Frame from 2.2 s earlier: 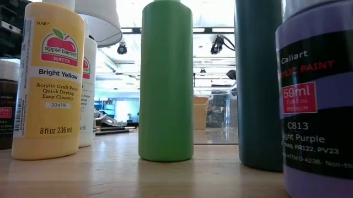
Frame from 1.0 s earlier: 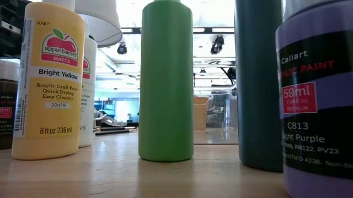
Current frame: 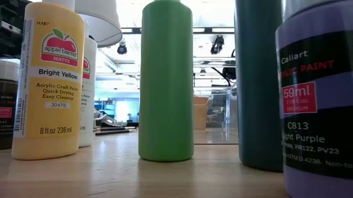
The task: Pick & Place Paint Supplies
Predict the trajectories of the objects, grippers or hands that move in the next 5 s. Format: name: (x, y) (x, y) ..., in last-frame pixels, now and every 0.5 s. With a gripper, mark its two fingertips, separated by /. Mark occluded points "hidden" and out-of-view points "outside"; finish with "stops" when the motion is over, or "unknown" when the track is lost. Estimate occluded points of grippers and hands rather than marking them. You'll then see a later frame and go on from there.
thin black paintbrush: hidden hidden (221, 95) (208, 71) (198, 65) (195, 70) (194, 79) hidden hidden hidden hidden
black robot gripper: (247, 126)/(245, 126) (246, 121)/(244, 121) (216, 85)/(214, 84) (200, 49)/(199, 47) (191, 40)/(190, 39) (189, 47)/(188, 46) (188, 59)/(187, 58) (186, 73)/(185, 71) (185, 82)/(184, 81) (186, 81)/(183, 83) (190, 62)/(187, 64)

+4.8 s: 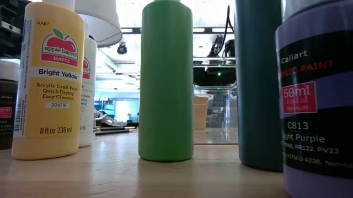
black robot gripper: (186, 80)/(183, 82) (195, 35)/(194, 37) (228, 37)/(224, 40) (254, 54)/(247, 57) (262, 84)/(254, 86) (264, 103)/(255, 104) (265, 121)/(256, 121) (263, 123)/(258, 123) (261, 125)/(259, 125) (258, 118)/(256, 118) (255, 110)/(253, 110)

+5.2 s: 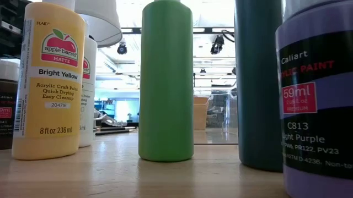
thin black paintbrush: hidden hidden hidden (217, 55) (213, 53) (205, 57) (198, 75) (195, 91) hidden hidden hidden
black robot gripper: (254, 107)/(252, 107) (237, 83)/(235, 83) (221, 59)/(219, 59) (210, 43)/(209, 42) (210, 37)/(209, 36) (205, 39)/(204, 38) (198, 59)/(197, 58) (195, 74)/(194, 73) (193, 82)/(192, 81) (198, 85)/(196, 86) (195, 81)/(193, 83)

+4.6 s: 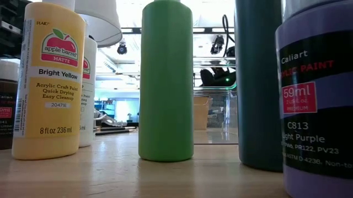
black robot gripper: (199, 86)/(197, 87) (194, 80)/(192, 82) (220, 75)/(216, 77) (246, 70)/(240, 72) (259, 94)/(251, 95) (262, 115)/(254, 115) (261, 124)/(254, 124) (258, 126)/(256, 126) (257, 120)/(255, 120) (250, 103)/(248, 102) (233, 78)/(232, 77)

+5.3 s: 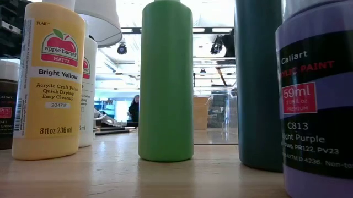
paintbrush with brown bristles: (225, 84) (213, 66) (195, 71) (195, 79) (196, 86) (196, 94) (196, 101) (197, 105) stops
black robot gripper: (218, 64)/(216, 63) (208, 44)/(207, 43) (193, 48)/(192, 47) (194, 55)/(193, 54) (195, 62)/(194, 61) (195, 71)/(193, 70) (194, 79)/(192, 78) (196, 81)/(194, 83) (195, 62)/(194, 68) (210, 59)/(209, 62) (228, 59)/(226, 59)

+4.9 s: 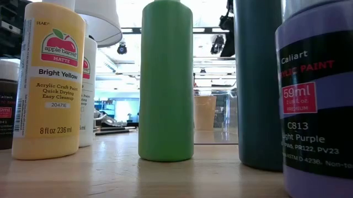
black robot gripper: (222, 57)/(220, 57) (254, 66)/(248, 67) outside outside outside outside outside outside outside outside outside

